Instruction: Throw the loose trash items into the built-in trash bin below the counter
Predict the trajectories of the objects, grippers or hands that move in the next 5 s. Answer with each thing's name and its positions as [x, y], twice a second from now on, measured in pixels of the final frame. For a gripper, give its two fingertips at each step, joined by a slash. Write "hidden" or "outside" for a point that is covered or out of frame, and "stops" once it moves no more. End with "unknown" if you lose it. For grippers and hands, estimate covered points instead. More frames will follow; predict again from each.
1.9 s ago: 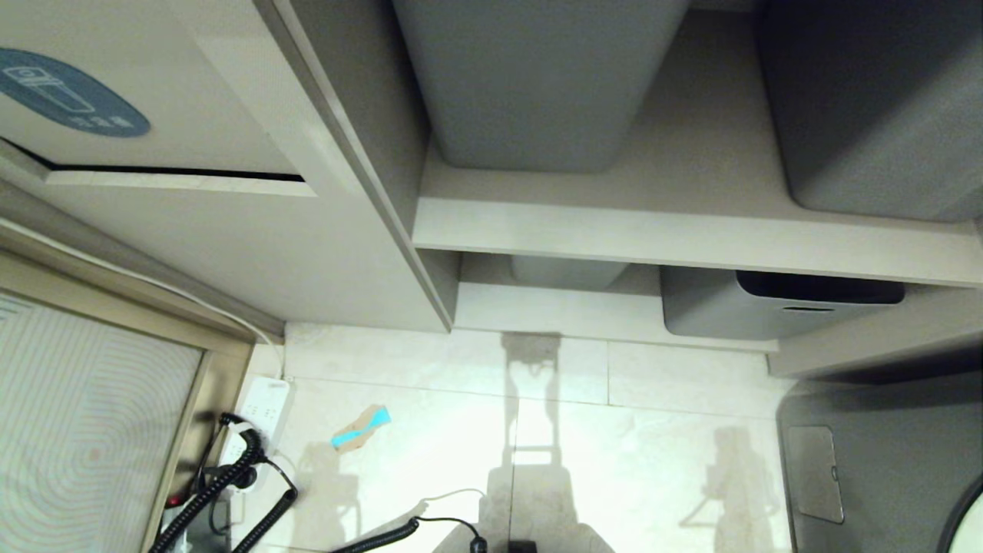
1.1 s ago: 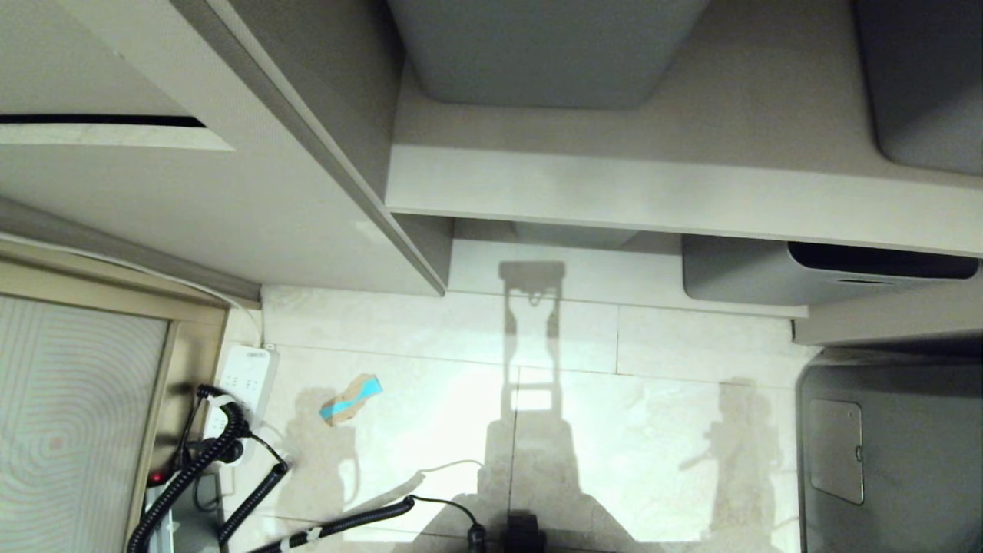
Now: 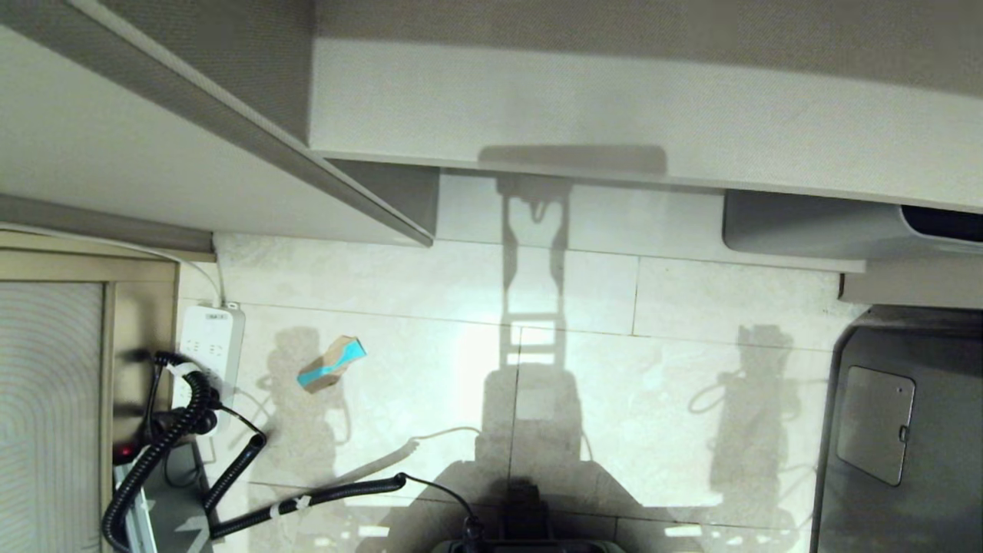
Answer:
robot's left gripper: outside outside [92, 458]/[96, 457] [190, 538]/[192, 535] [192, 550]/[193, 547] [198, 486]/[198, 484] [239, 445]/[239, 444] [262, 445]/[263, 421] [268, 428]/[259, 385] [283, 426]/[264, 378] [301, 413]/[280, 364]

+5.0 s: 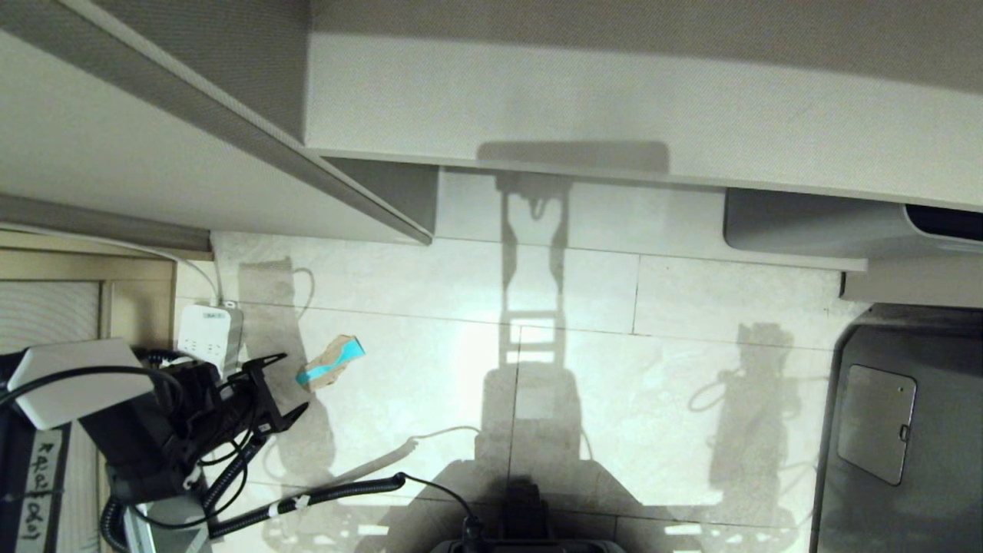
cardboard scrap with blue tape: [332, 363] [332, 363] [332, 363] [332, 363] [332, 363] [332, 363] [330, 364] [328, 366] [325, 367] [315, 366] [294, 364]
robot's left gripper: [301, 413]/[280, 364] [309, 404]/[287, 354] [316, 400]/[292, 352] [316, 402]/[292, 354] [317, 405]/[294, 357] [312, 394]/[300, 370] [309, 390]/[302, 376] [302, 391]/[297, 381] [288, 385]/[287, 384] [281, 388]/[280, 387] [248, 377]/[247, 376]

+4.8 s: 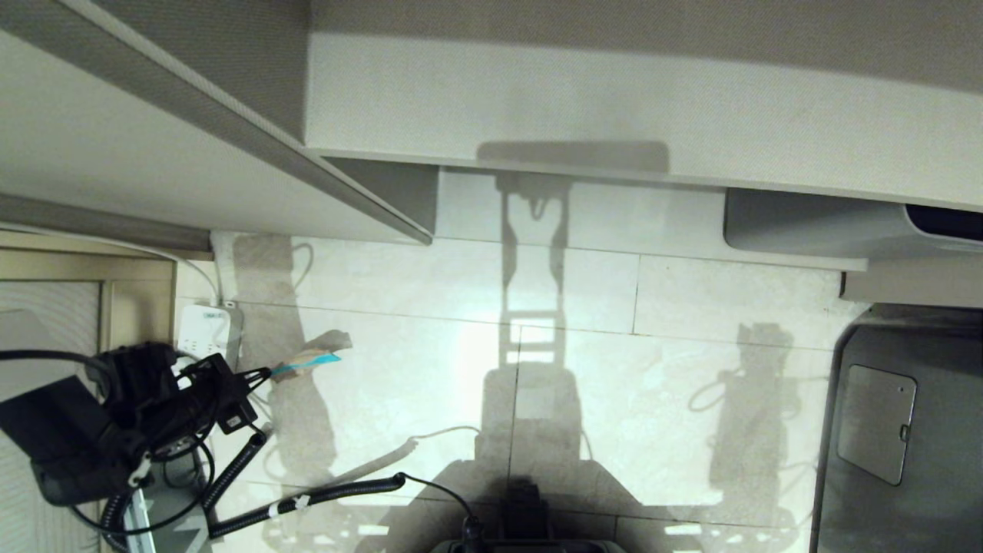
cardboard scrap with blue tape: [304, 363] [280, 365] [254, 424] [229, 487] [166, 511] [81, 527] [90, 541] hidden hidden hidden hidden
robot's left gripper: [263, 382]/[262, 380] [228, 374]/[227, 371] [225, 408]/[225, 405] [194, 451]/[196, 448] [129, 495]/[131, 496] [35, 532]/[39, 533] outside outside outside stops

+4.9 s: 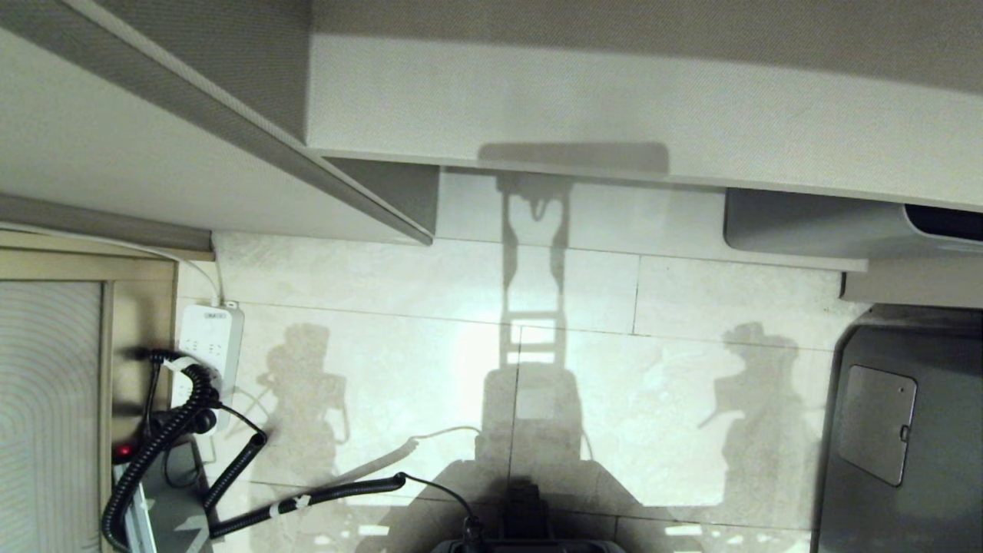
trash bin flap with blue sticker: hidden hidden hidden hidden [51, 56] [90, 70] [128, 90] [168, 128] [210, 167] [249, 199] [266, 213]

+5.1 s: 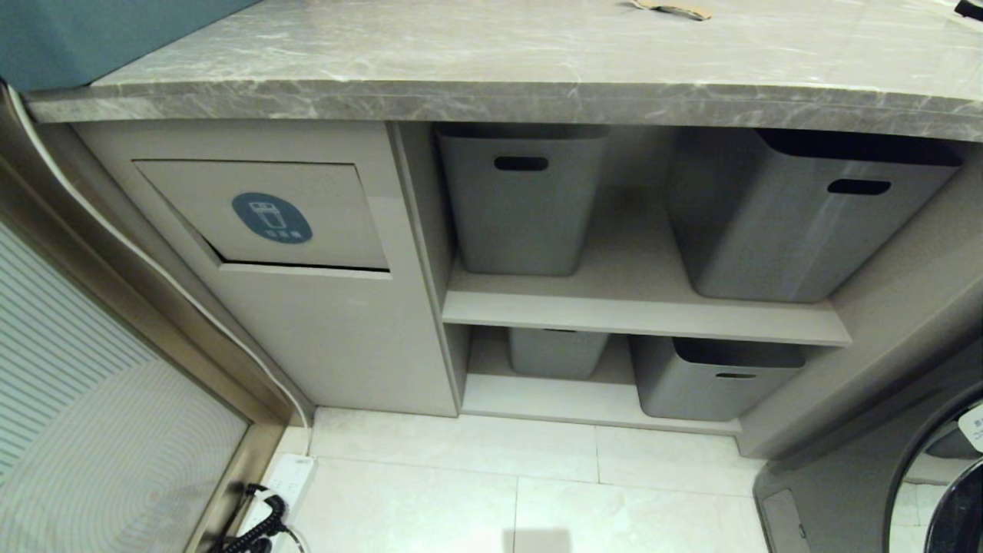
cardboard scrap with blue tape: hidden hidden hidden hidden hidden hidden [138, 407] [172, 385] [205, 350] [228, 320] [271, 302]
trash bin flap with blue sticker: [267, 214] [240, 251] [227, 267] stops
robot's left gripper: outside outside outside outside outside outside [57, 421]/[58, 418] [102, 378]/[101, 375] [141, 343]/[140, 340] [167, 318]/[167, 316] [224, 295]/[223, 293]

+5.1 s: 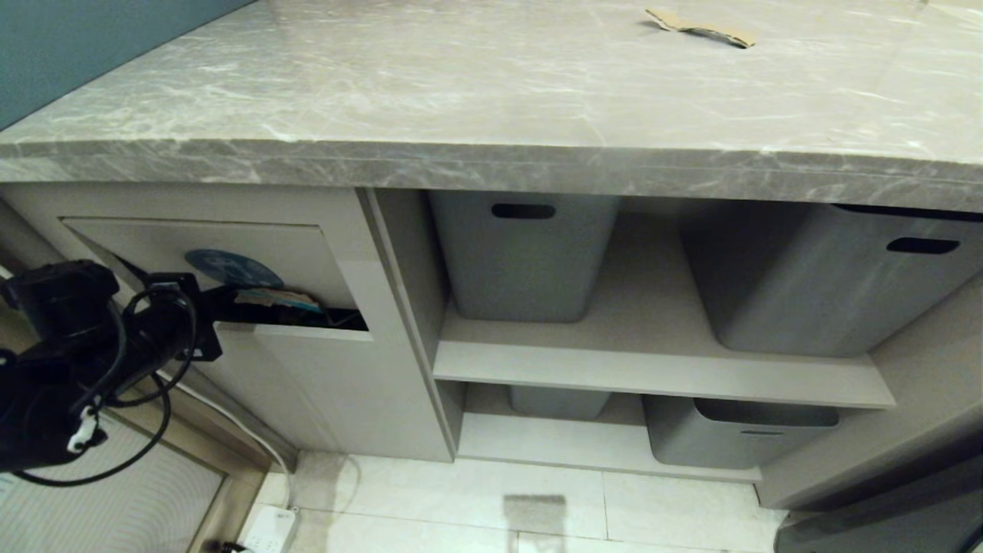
cardboard scrap with blue tape: [276, 300] [292, 284] [315, 307] [319, 314] [319, 317] hidden hidden hidden hidden hidden hidden
trash bin flap with blue sticker: [224, 266] [224, 251] [224, 243] [224, 258] [224, 265] [224, 269] [223, 272] [223, 273] [223, 273] [237, 291] [264, 324]
robot's left gripper: [228, 293]/[227, 290] [243, 273]/[243, 271] [254, 280]/[246, 254] [251, 313]/[237, 262] [169, 322]/[168, 319] [87, 405]/[89, 403] outside outside outside stops

